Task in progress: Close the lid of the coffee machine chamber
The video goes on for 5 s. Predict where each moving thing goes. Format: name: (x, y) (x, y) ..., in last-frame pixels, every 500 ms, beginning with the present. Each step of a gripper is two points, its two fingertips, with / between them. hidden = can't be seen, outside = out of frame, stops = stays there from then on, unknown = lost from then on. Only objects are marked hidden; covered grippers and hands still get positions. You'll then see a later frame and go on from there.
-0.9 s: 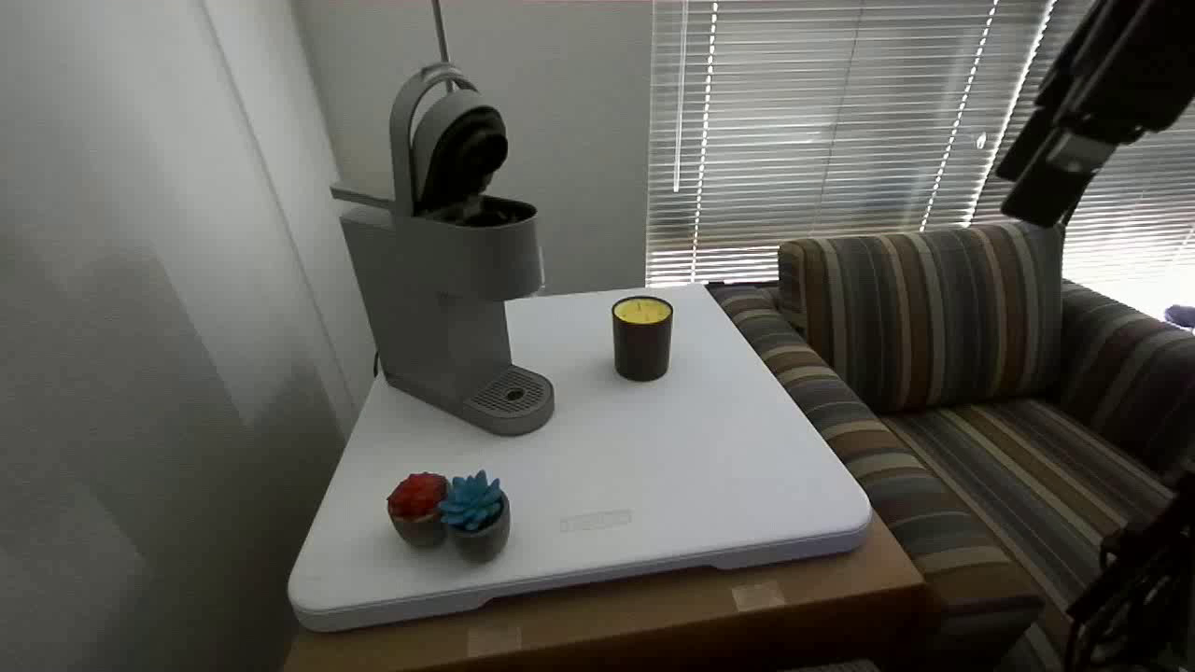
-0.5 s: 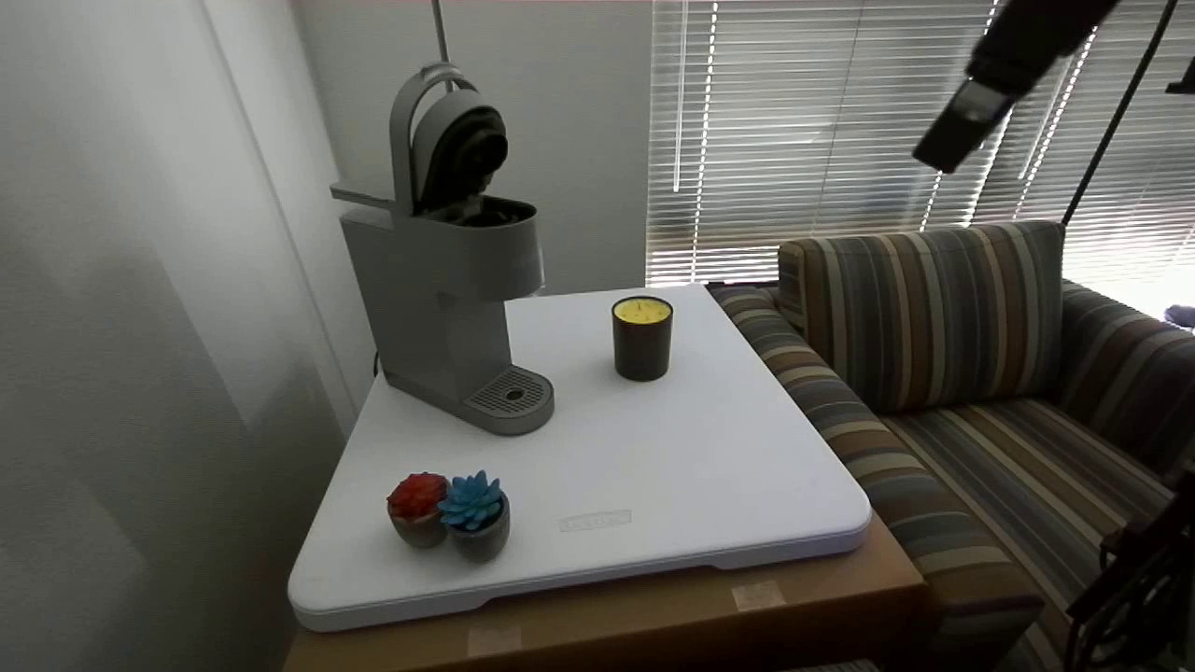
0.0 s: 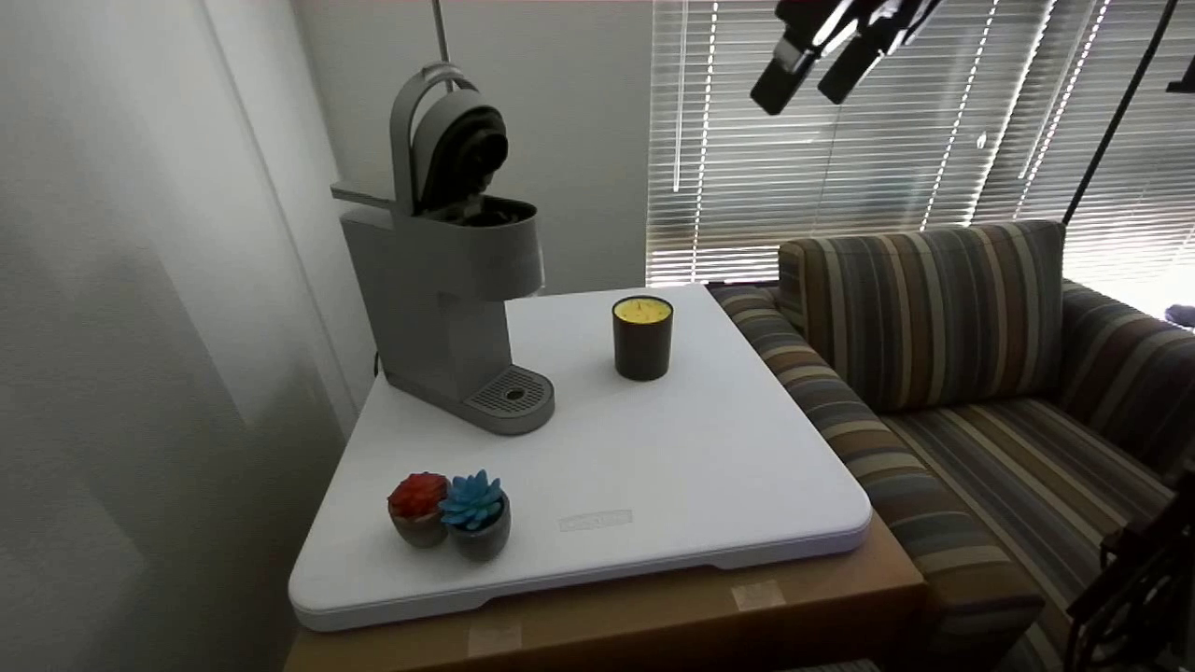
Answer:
gripper: (821, 91)/(766, 104) (796, 93)/(734, 100) (743, 88)/(663, 76) (706, 115)/(624, 98) (695, 92)/(611, 68) (621, 39)/outside (601, 49)/(517, 1) (552, 57)/(470, 8) (500, 9)/outside (408, 19)/outside (375, 45)/(375, 45)

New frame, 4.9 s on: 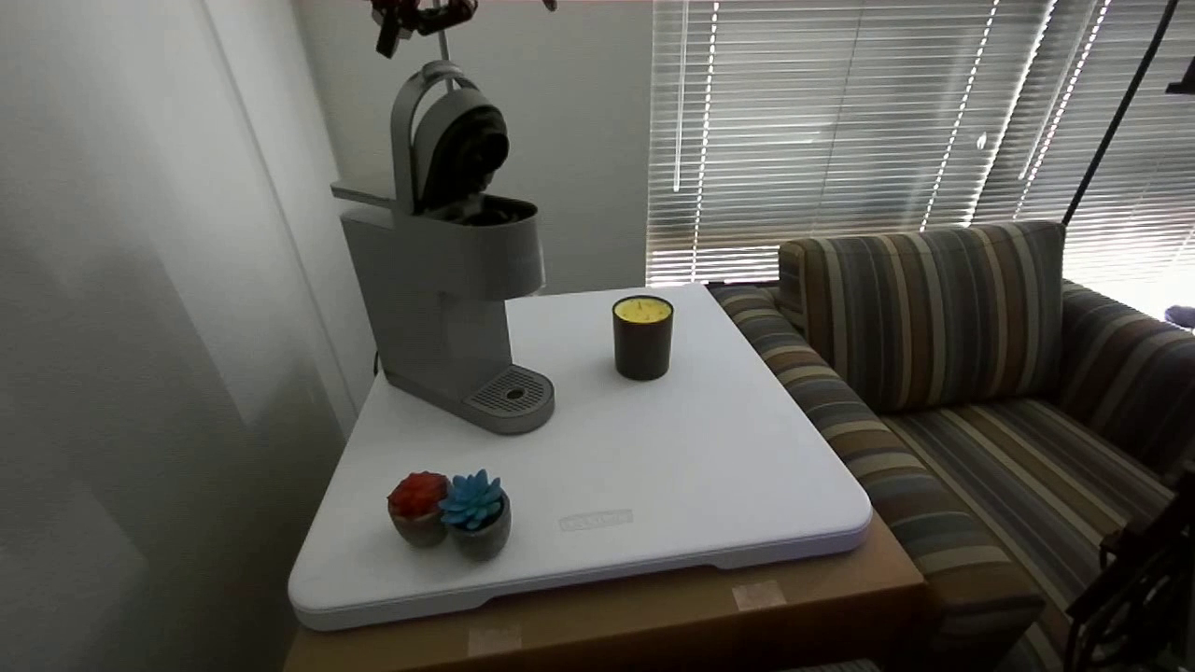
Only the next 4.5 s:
gray coffee machine lid with handle: (452, 144) (452, 144) (452, 144) (457, 147) (465, 169) (474, 193) stops
gripper: (376, 51)/(375, 51) (373, 32)/(372, 32) (392, 62)/(391, 62) (414, 92)/(414, 92) (447, 110)/(446, 110) (489, 183)/(488, 183) (487, 186)/(486, 185) (456, 141)/(455, 141) (462, 78)/(461, 78) (511, 73)/(510, 73)

